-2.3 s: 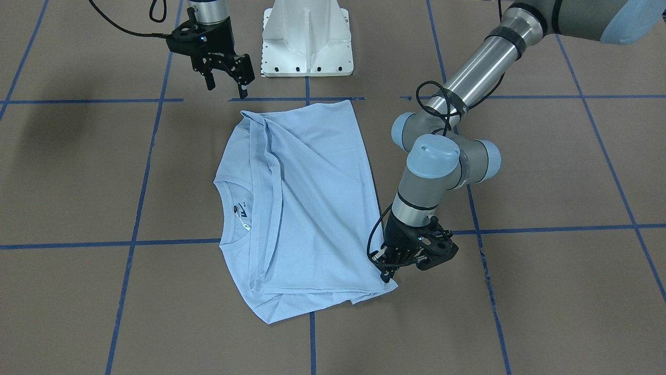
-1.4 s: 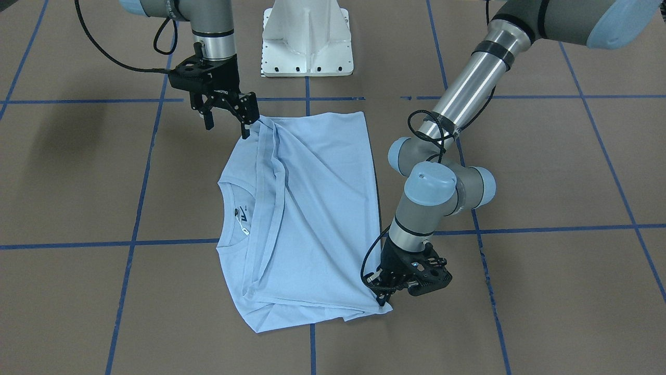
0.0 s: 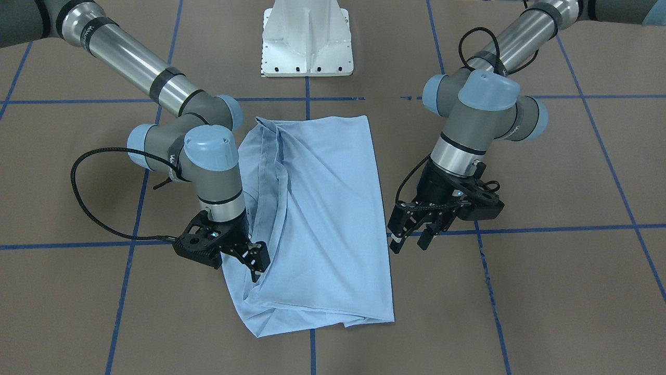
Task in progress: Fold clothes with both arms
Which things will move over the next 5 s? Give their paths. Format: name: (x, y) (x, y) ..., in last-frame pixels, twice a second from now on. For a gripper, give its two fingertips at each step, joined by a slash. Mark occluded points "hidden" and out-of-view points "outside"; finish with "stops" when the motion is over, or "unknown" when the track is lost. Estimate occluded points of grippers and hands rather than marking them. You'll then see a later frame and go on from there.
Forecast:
light blue t-shirt: (310, 226) (310, 226) (310, 226) (310, 226) (310, 226) (308, 228) (302, 233) (297, 238) (292, 242) stops
robot's left gripper: (421, 248)/(395, 251) (422, 248)/(396, 251) (423, 249)/(397, 252) (423, 249)/(397, 252) (423, 249)/(397, 252) (423, 249)/(397, 253) (423, 250)/(397, 254) (421, 249)/(396, 253) (418, 248)/(394, 252) (417, 247)/(392, 251) (408, 235)/(383, 237)
robot's right gripper: (255, 279)/(220, 267) (260, 304)/(225, 290) (261, 301)/(234, 291) (259, 298)/(238, 290) (250, 294)/(250, 294) (240, 310)/(240, 310) (226, 320)/(226, 320) (209, 330)/(208, 329) (207, 333)/(196, 330) (221, 266)/(200, 260) (251, 177)/(229, 168)

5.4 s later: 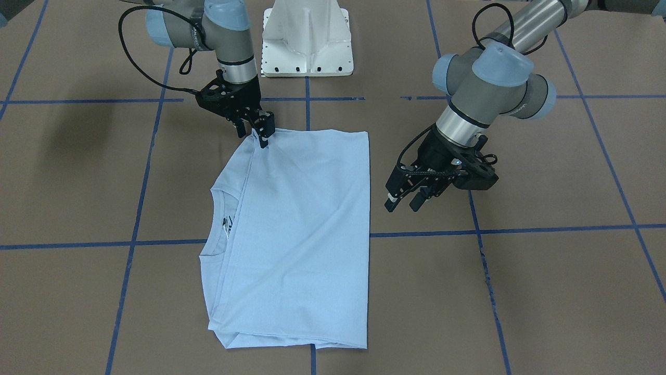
robot's left gripper: (411, 211)/(388, 211) (415, 205)/(392, 205) (415, 204)/(392, 205) (415, 204)/(392, 204) (415, 204)/(392, 205) (416, 204)/(393, 205) (416, 198)/(394, 199) (377, 152)/(356, 155) (363, 130)/(344, 133) stops
robot's right gripper: (264, 148)/(243, 138) (265, 146)/(244, 136) (264, 147)/(243, 137) (261, 147)/(244, 138) (263, 147)/(246, 138) (258, 147)/(250, 143) (256, 142)/(255, 141) (250, 135)/(249, 134) stops

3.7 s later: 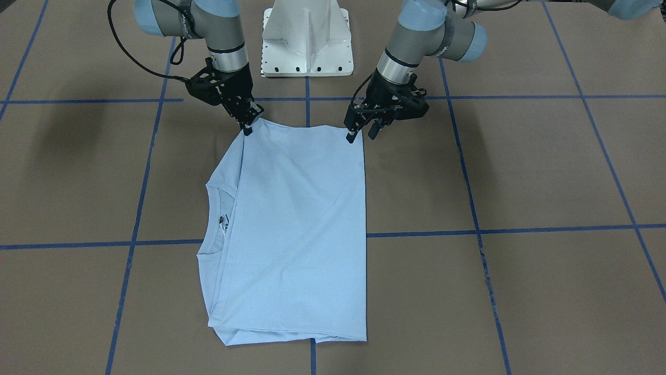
light blue t-shirt: (290, 234) (290, 234) (290, 234) (292, 224) (294, 204) (297, 184) (299, 172) (299, 169) (298, 183) (297, 197) (297, 202)
robot's left gripper: (369, 139)/(349, 142) (362, 128)/(343, 132) (360, 127)/(344, 130) (356, 130)/(349, 131) (351, 120)/(351, 120) (345, 81)/(344, 81) (335, 52)/(335, 52) (348, 73)/(347, 73) (352, 120)/(351, 120) (364, 193)/(362, 193) (409, 261)/(389, 264)
robot's right gripper: (248, 135)/(247, 134) (248, 135)/(247, 134) (248, 135)/(247, 134) (248, 135)/(246, 134) (250, 133)/(248, 132) (261, 101)/(260, 101) (257, 74)/(255, 74) (251, 102)/(249, 101) (250, 148)/(249, 147) (249, 192)/(246, 191) (236, 262)/(209, 254)

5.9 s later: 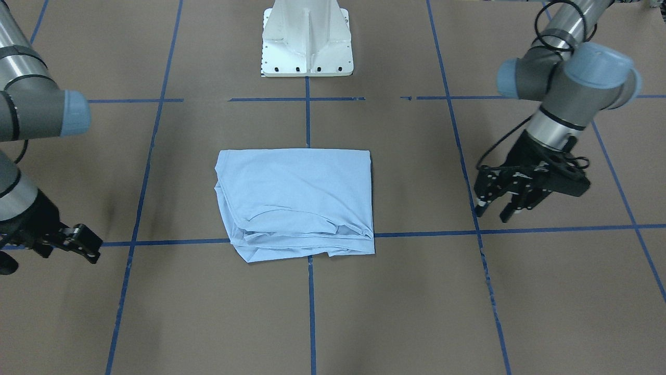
robot's left gripper: (501, 220)/(477, 215) (650, 222)/(620, 214) outside/(662, 197) outside outside outside outside outside outside stops
robot's right gripper: (97, 259)/(53, 254) (19, 242)/outside outside outside outside outside outside outside outside outside outside

